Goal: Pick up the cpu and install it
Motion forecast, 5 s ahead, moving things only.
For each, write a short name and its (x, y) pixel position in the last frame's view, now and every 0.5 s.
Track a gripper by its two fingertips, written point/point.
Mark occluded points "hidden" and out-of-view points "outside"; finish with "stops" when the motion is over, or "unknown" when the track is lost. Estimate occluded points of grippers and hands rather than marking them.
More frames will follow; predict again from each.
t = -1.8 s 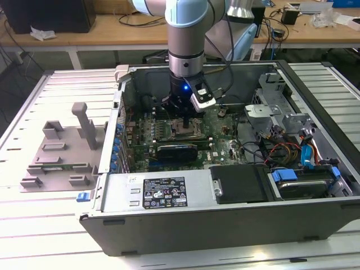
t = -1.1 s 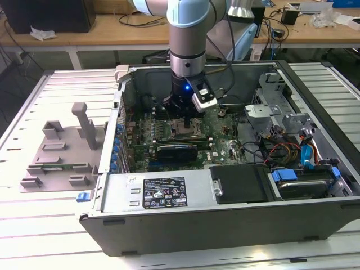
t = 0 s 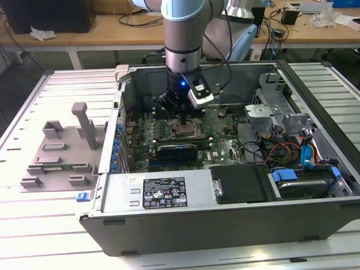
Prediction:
gripper: (183, 123)/(183, 123) (180, 125)/(180, 125) (177, 127)/(177, 127) (175, 127)/(175, 127) (174, 127)/(174, 127) (174, 124)/(174, 124) (174, 122)/(174, 122) (177, 121)/(176, 122) (185, 121)/(184, 121) (187, 119)/(186, 119) (187, 116)/(186, 116)

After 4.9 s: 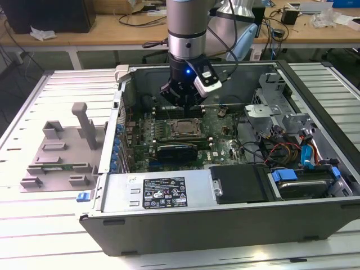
gripper: (187, 116)/(186, 116) (187, 116)/(187, 116) (187, 116)/(187, 116) (187, 116)/(187, 116) (187, 116)/(187, 116) (179, 116)/(179, 116) (170, 115)/(170, 115) (160, 113)/(160, 113) (161, 112)/(161, 112) stops

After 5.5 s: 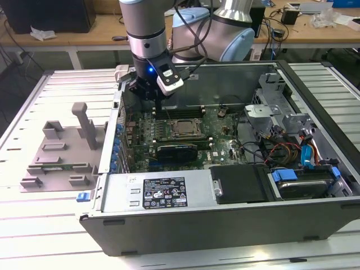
metal CPU socket locking lever: (168, 115) (170, 115) (173, 114) (174, 114) (175, 114) (175, 114) (175, 114) (175, 115) stops
gripper: (160, 108)/(159, 108) (160, 106)/(160, 106) (162, 106)/(162, 106) (176, 107)/(176, 107) (178, 107)/(178, 107) (178, 106)/(178, 106) (178, 106)/(177, 106) (178, 107)/(178, 107) (179, 108)/(179, 108) (181, 108)/(180, 108) (183, 110)/(183, 110)

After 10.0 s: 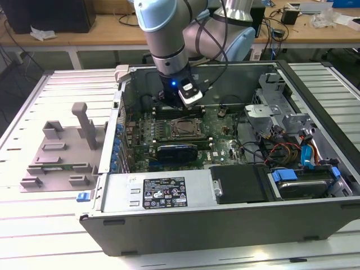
gripper: (187, 114)/(187, 114) (188, 115)/(188, 115) (187, 115)/(187, 115) (187, 116)/(187, 116) (189, 118)/(189, 118) (189, 116)/(189, 116) (189, 113)/(189, 113) (186, 116)/(186, 116) (181, 120)/(180, 120) stops

